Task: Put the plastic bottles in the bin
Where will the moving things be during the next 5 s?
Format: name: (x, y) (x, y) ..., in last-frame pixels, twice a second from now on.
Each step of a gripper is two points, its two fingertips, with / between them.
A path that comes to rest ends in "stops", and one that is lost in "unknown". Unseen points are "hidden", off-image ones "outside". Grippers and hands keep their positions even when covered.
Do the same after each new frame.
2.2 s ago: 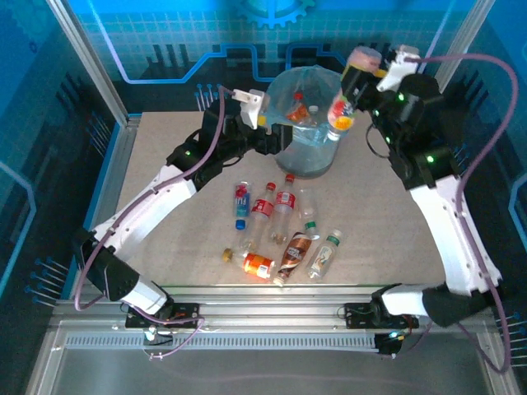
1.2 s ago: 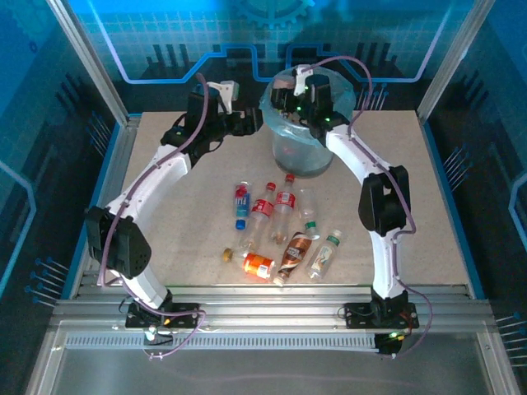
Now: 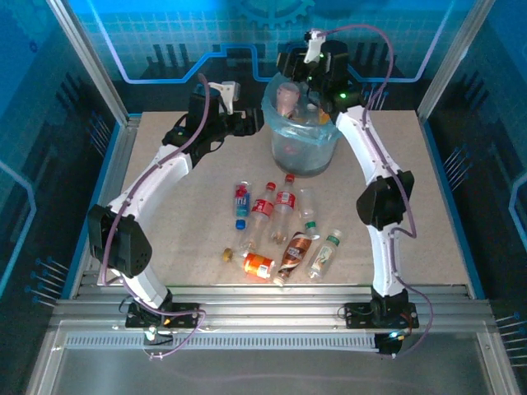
clear bottle with green neck band: (309, 213) (309, 213) (309, 213) (309, 213) (309, 213) (309, 213) (309, 213) (309, 213) (309, 212) (314, 205) (318, 194)
robot's left gripper: (237, 115)/(260, 115) (237, 115)/(259, 115) (233, 112)/(256, 112) (216, 142)/(239, 142) (223, 179)/(247, 184) (226, 182)/(249, 187) (228, 184)/(251, 190) (229, 186)/(252, 191) (231, 186)/(254, 191) (233, 178)/(257, 183) (232, 168)/(256, 172)
robot's right gripper: (280, 57)/(291, 58) (276, 91)/(284, 92) (276, 66)/(289, 68) (266, 111)/(285, 106) (290, 167)/(309, 163) (301, 181)/(319, 178) (302, 191)/(322, 187) (296, 196)/(318, 192) (300, 196)/(316, 192) (305, 185)/(321, 181) (315, 176)/(331, 172)

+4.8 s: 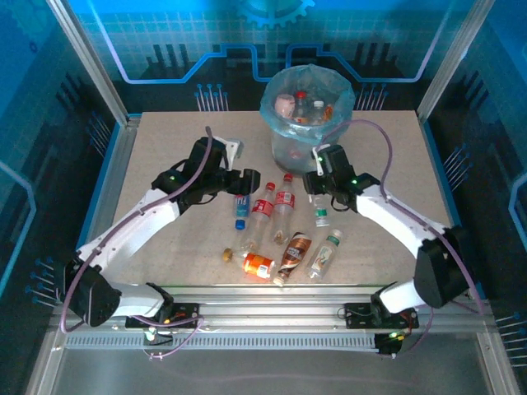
clear bottle with green neck band: (319, 198) (318, 187) (310, 133) (305, 92) (306, 89) (312, 103) (315, 109) stops
robot's left gripper: (233, 173)/(257, 178) (232, 150)/(257, 155) (238, 119)/(264, 124) (254, 95)/(280, 99) (249, 89)/(275, 91) (251, 88)/(277, 90) (247, 90)/(273, 92) (268, 127)/(293, 137) (271, 191)/(292, 211) (278, 224)/(294, 247) (280, 231)/(295, 255)
robot's right gripper: (310, 179)/(326, 174) (311, 166)/(327, 159) (308, 111)/(326, 103) (292, 65)/(311, 56) (295, 77)/(316, 63) (298, 79)/(318, 66) (300, 84)/(320, 74) (314, 100)/(341, 94) (327, 190)/(350, 190) (327, 236)/(352, 240) (326, 232)/(346, 239)

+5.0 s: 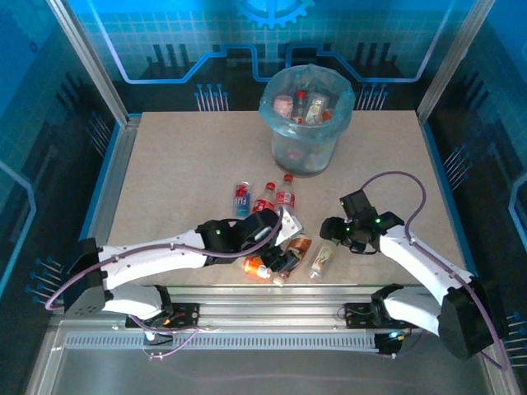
clear tea bottle with white label: (324, 255) (324, 255) (325, 255) (325, 254) (324, 253) (327, 241) (335, 181) (308, 106) (297, 84) (298, 99) (300, 103)
robot's left gripper: (280, 231)/(295, 255) (280, 233)/(296, 257) (282, 233)/(298, 256) (278, 222)/(296, 245) (270, 209)/(292, 229) (261, 207)/(285, 225) (248, 171)/(276, 182) (245, 139)/(274, 146) (239, 109)/(266, 110) (246, 115)/(271, 114) (246, 115)/(271, 114)
robot's right gripper: (326, 233)/(346, 240) (327, 231)/(343, 241) (328, 230)/(340, 238) (331, 228)/(341, 235) (329, 231)/(341, 239) (332, 217)/(341, 223) (348, 142)/(360, 146) (311, 63)/(326, 62) (290, 48)/(303, 45) (292, 73)/(309, 68) (304, 78)/(320, 76)

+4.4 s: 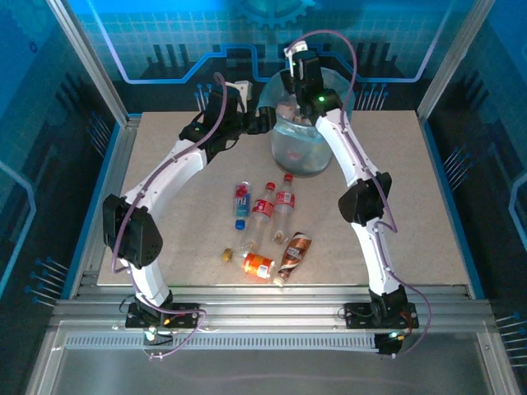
clear tea bottle with white label: (297, 99) (300, 102) (302, 105) (304, 108) (303, 110) hidden (301, 113) stops
robot's left gripper: (246, 115)/(270, 114) (246, 115)/(271, 114) (247, 116)/(272, 115) (246, 116)/(270, 115) (244, 115)/(268, 113) (230, 128)/(255, 128) (220, 193)/(244, 197) (250, 212)/(268, 233) (258, 220)/(270, 249) stops
robot's right gripper: (290, 73)/(308, 67) (304, 78)/(320, 76) (297, 83)/(318, 79) (299, 56)/(317, 55) (291, 85)/(305, 85) (282, 91)/(301, 88) (291, 190)/(314, 185) (305, 232)/(331, 237) (296, 235)/(318, 244) (292, 239)/(310, 248) (297, 240)/(311, 247)

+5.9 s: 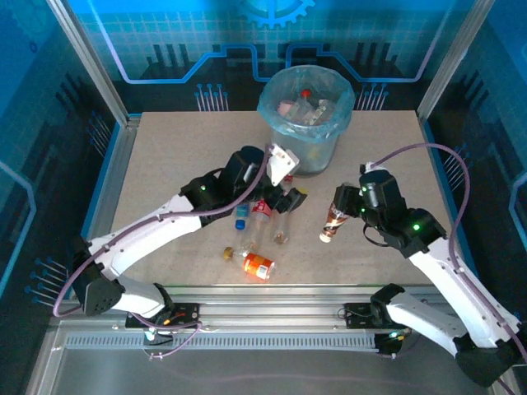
brown coffee bottle: (338, 211) (348, 168) (338, 123) (318, 84) (307, 74) (304, 80) (300, 86) (295, 96) (290, 106) stops
robot's left gripper: (282, 167)/(303, 190) (270, 129)/(297, 143) (270, 92)/(297, 101) (264, 70)/(290, 72) (267, 82)/(290, 81) (265, 86)/(287, 83) (264, 89)/(285, 87) (259, 100)/(280, 96) stops
robot's right gripper: (341, 192)/(357, 194) (351, 153)/(369, 151) (338, 111)/(356, 109) (317, 63)/(336, 60) (303, 60)/(320, 56) (296, 69)/(312, 65) (293, 75)/(309, 69) (287, 84)/(302, 81) (280, 100)/(295, 97) (278, 95)/(299, 90) (280, 91)/(292, 88)

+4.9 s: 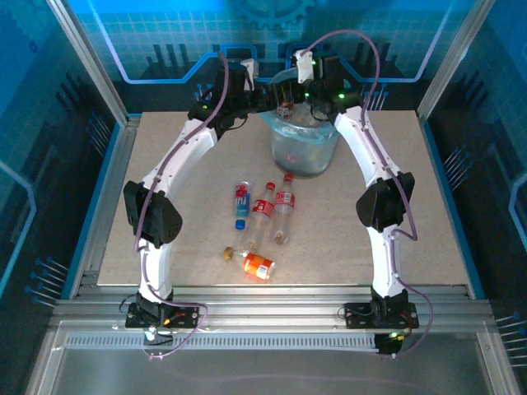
bottle with orange label: (250, 263) (250, 263) (250, 263) (250, 263) (250, 263) (250, 263) (249, 263) (246, 259) (260, 200) (288, 113) (299, 106)
robot's left gripper: (257, 97)/(278, 93) (254, 101)/(276, 97) (244, 92)/(268, 89) (221, 138)/(246, 136) (196, 190)/(222, 188) (173, 201)/(202, 194) (174, 201)/(202, 195) (173, 194)/(201, 188) (170, 174)/(195, 169) (224, 139)/(245, 135) (249, 111)/(274, 110)
robot's right gripper: (280, 88)/(292, 85) (278, 101)/(294, 96) (280, 77)/(309, 71) (265, 152)/(289, 132) (246, 231)/(258, 206) (246, 270)/(254, 245) (255, 276)/(265, 250) (259, 276)/(265, 260) (254, 236)/(262, 220) (304, 101)/(322, 93) (301, 96)/(324, 87)

